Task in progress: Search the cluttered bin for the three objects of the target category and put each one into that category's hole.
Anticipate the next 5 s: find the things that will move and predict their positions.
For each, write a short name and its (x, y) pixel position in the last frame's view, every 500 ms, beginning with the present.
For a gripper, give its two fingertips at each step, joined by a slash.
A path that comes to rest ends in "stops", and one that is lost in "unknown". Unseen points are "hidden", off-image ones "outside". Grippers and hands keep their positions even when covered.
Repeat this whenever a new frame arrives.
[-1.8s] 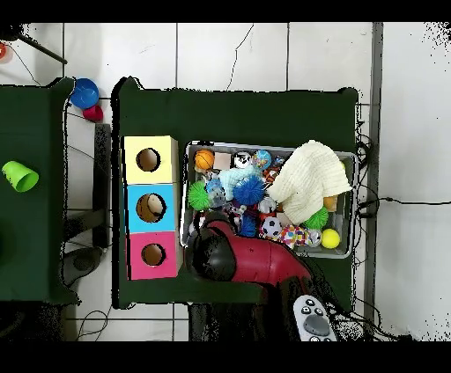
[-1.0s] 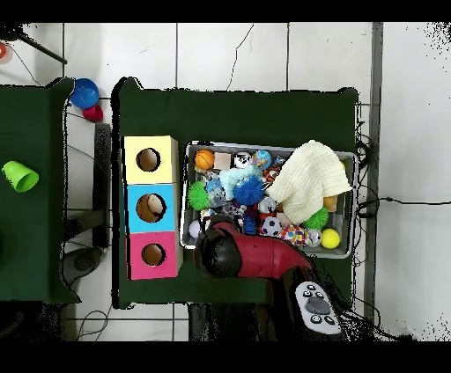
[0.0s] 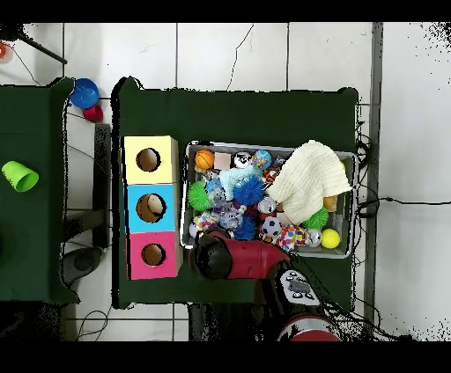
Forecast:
multicolored polka-dot cloth: (214, 227) (214, 227) (207, 224) (189, 217) (161, 207) (128, 197) (135, 186) (148, 178) (147, 175) (137, 170) (134, 161)
gripper: (209, 229)/(222, 227) (215, 229)/(215, 229) (208, 223)/(208, 223) (190, 216)/(190, 216) (161, 203)/(161, 203) (124, 192)/(124, 192) (140, 185)/(140, 185) (159, 171)/(159, 171) (145, 175)/(145, 175) (135, 165)/(135, 165) (131, 155)/(131, 155)

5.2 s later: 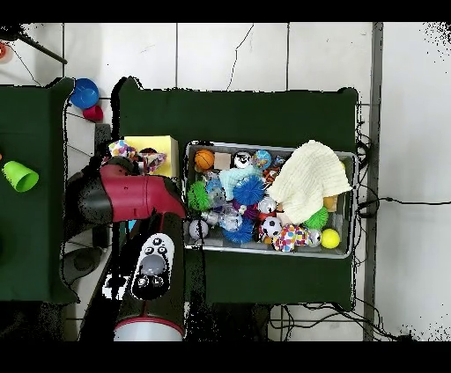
multicolored polka-dot cloth: (135, 157) (145, 152) (148, 148) (149, 147) (149, 147) (143, 153) (142, 157) (144, 159) (146, 162) stops
gripper: (132, 154)/(132, 154) (147, 150)/(147, 150) (159, 150)/(159, 150) (159, 149)/(159, 149) (159, 149)/(159, 149) (146, 159)/(146, 159) (146, 162)/(146, 162) (149, 160)/(149, 160) (155, 156)/(155, 156) (157, 152)/(157, 152) (158, 150)/(158, 150)

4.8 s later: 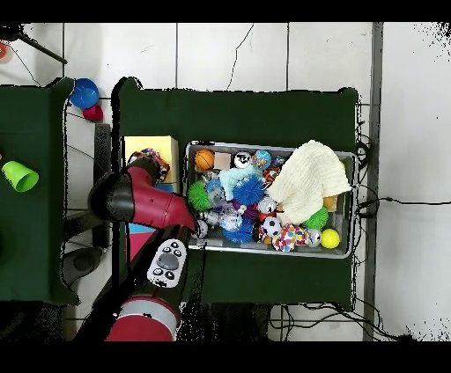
multicolored polka-dot cloth: (149, 163) (149, 163) (148, 163) (148, 162) (146, 159) (143, 158) (141, 159) (140, 161) (140, 161) (141, 155) (143, 148)
gripper: (158, 151)/(158, 151) (158, 150)/(158, 150) (157, 153)/(157, 153) (154, 157)/(154, 157) (151, 162)/(151, 162) (138, 158)/(152, 162) (139, 159)/(154, 163) (140, 166)/(154, 170) (146, 171)/(146, 171) (148, 168)/(148, 168) (159, 149)/(159, 149)

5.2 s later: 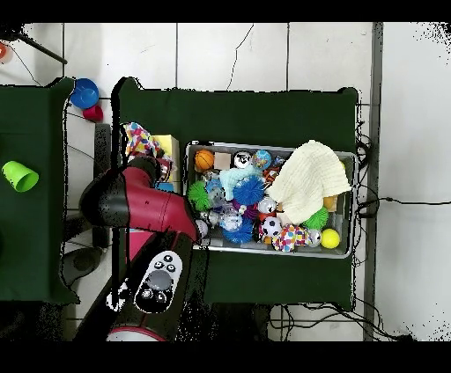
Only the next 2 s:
multicolored polka-dot cloth: (144, 146) (145, 146) (137, 156) (140, 156) (143, 160)
gripper: (159, 148)/(159, 148) (158, 149)/(158, 149) (144, 162)/(144, 162) (147, 163)/(147, 163) (153, 158)/(153, 158)

